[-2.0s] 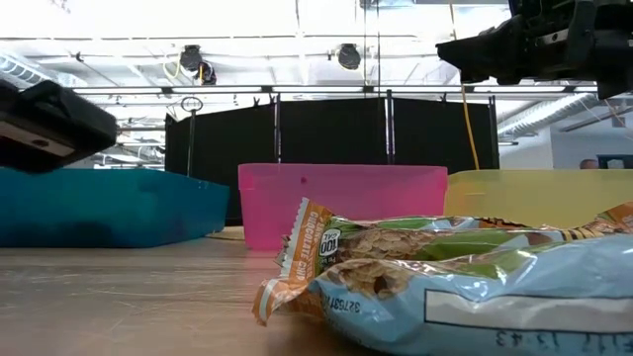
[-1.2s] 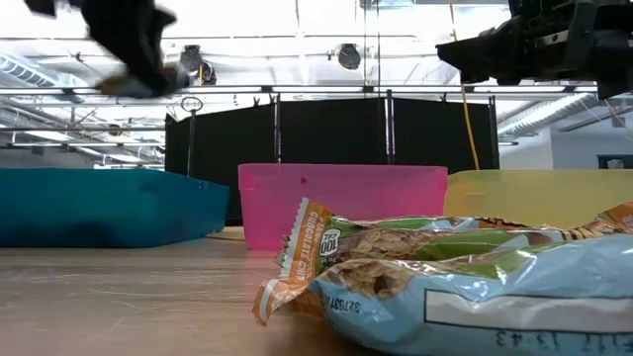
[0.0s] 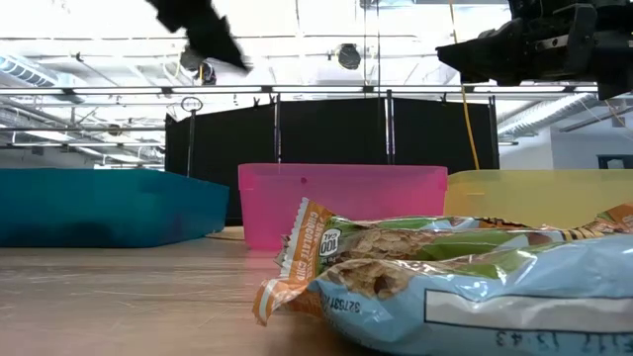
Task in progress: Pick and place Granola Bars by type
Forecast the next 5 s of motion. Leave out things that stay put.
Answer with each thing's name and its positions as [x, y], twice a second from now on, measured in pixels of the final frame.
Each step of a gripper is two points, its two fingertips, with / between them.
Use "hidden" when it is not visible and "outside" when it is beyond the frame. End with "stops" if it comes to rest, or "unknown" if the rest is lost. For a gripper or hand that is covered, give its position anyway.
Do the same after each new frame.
green and blue granola bar: [440, 240] [440, 240] [440, 240] [440, 240] [440, 240] [440, 240] [440, 240] [455, 179] [476, 57] [472, 89] hidden
robot's left gripper: [250, 75]/[241, 58] [223, 49]/[221, 49] [185, 77]/[184, 77] [192, 81]/[189, 79] [192, 69]/[189, 69] [192, 69]/[190, 69] [193, 73]/[190, 73] [193, 74]/[190, 73] stops
robot's right gripper: [435, 51]/[435, 51] [430, 60]/[430, 60] [415, 74]/[415, 74] [384, 64]/[384, 64] [424, 147]/[421, 147] [436, 185]/[421, 187] [459, 280]/[442, 269] [424, 198]/[419, 198] [479, 72]/[477, 72] [481, 99]/[481, 99] [525, 194]/[524, 193]

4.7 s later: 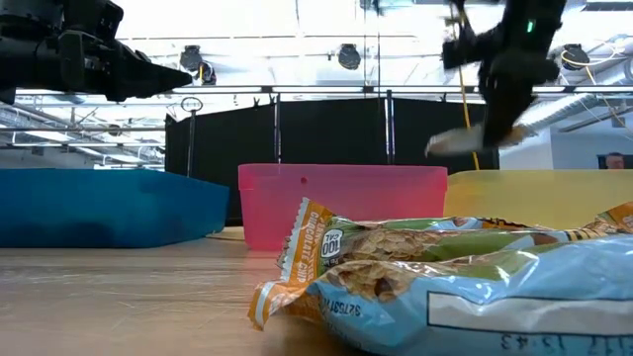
robot's left gripper: [192, 78]/[190, 77] [192, 78]/[190, 77] [192, 80]/[190, 79] [192, 81]/[190, 80] [192, 83]/[189, 81] [193, 81]/[191, 80] [218, 48]/[213, 45] [294, 26]/[289, 20] [439, 101]/[470, 61] [414, 233]/[443, 239] [409, 269]/[424, 281]
robot's right gripper: [486, 146]/[486, 145] [540, 218]/[540, 218] [536, 220]/[531, 215] [450, 112]/[447, 117] [422, 99]/[410, 113] [494, 166]/[465, 171] [442, 61]/[432, 60] [464, 78]/[464, 78] [474, 103]/[474, 103] [484, 100]/[484, 100] [484, 100]/[484, 100]

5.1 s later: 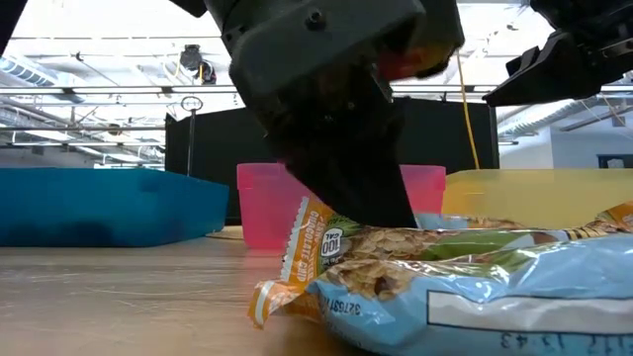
green and blue granola bar: [424, 241] [413, 99] [405, 14] hidden hidden hidden hidden hidden hidden hidden hidden
robot's left gripper: [413, 257]/[422, 263] [428, 24]/[432, 15] [443, 65]/[445, 61] [496, 135]/[499, 133] [496, 159]/[504, 153] [430, 46]/[434, 30] [247, 29]/[247, 28] [192, 61]/[192, 61] stops
robot's right gripper: [485, 100]/[485, 100] [497, 81]/[497, 81] [546, 8]/[546, 8] [538, 1]/[538, 1] outside outside [529, 5]/[529, 5] [451, 68]/[451, 68] [409, 24]/[409, 24] [482, 112]/[444, 116] [580, 282]/[485, 249]

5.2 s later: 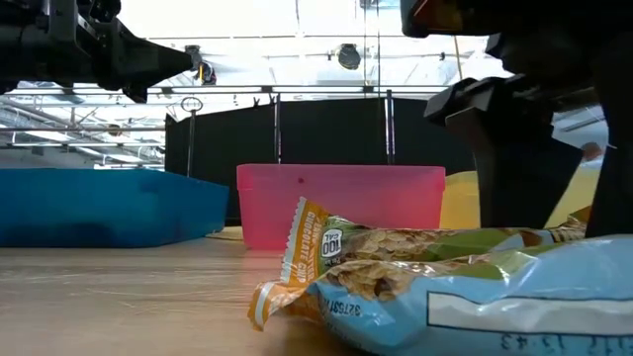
chocolate chip granola bar: [458, 263] [452, 206] [463, 52] [505, 163] hidden hidden hidden hidden hidden hidden hidden
light blue granola bar with white stripe: [481, 301] [483, 307] [483, 307] [483, 307] [483, 307] [483, 307] [483, 307] [483, 307] [483, 307] [492, 303] [516, 294]
robot's left gripper: [193, 60]/[191, 57] [193, 60]/[191, 57] [193, 61]/[191, 58] [193, 65]/[191, 63] [193, 66]/[191, 64] [188, 33]/[184, 28] [263, 20]/[263, 19] [341, 64]/[338, 58] [500, 163]/[598, 74] [413, 324]/outside [487, 352]/outside
robot's right gripper: [584, 331]/[503, 289] [496, 231]/[487, 228] [481, 59]/[479, 60] [526, 186]/[524, 185] [539, 209]/[532, 204] [476, 91]/[469, 98] [472, 69]/[471, 70] [493, 26]/[493, 26] [496, 31]/[496, 31] [497, 25]/[497, 25] [496, 19]/[496, 19]

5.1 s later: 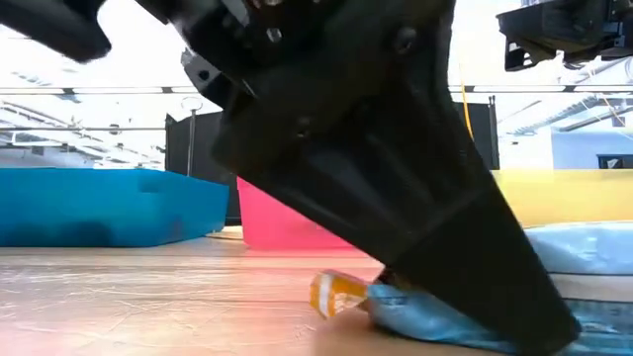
light blue granola bar with white stripe: [520, 293] [522, 213] [523, 133] [511, 136] hidden hidden hidden hidden hidden hidden hidden
robot's left gripper: [505, 353]/outside [528, 15]/[538, 4] [506, 112]/[510, 110] [488, 147]/[505, 138] [410, 28]/[414, 18] outside [149, 4]/[149, 4] [169, 28]/[169, 28] [170, 46]/[170, 46] [156, 63]/[156, 62] [154, 85]/[154, 85]
robot's right gripper: [497, 19]/[496, 19] outside outside outside outside outside [519, 18]/[519, 18] [510, 33]/[510, 33] [503, 43]/[503, 43] [501, 63]/[501, 63] [498, 81]/[498, 81]

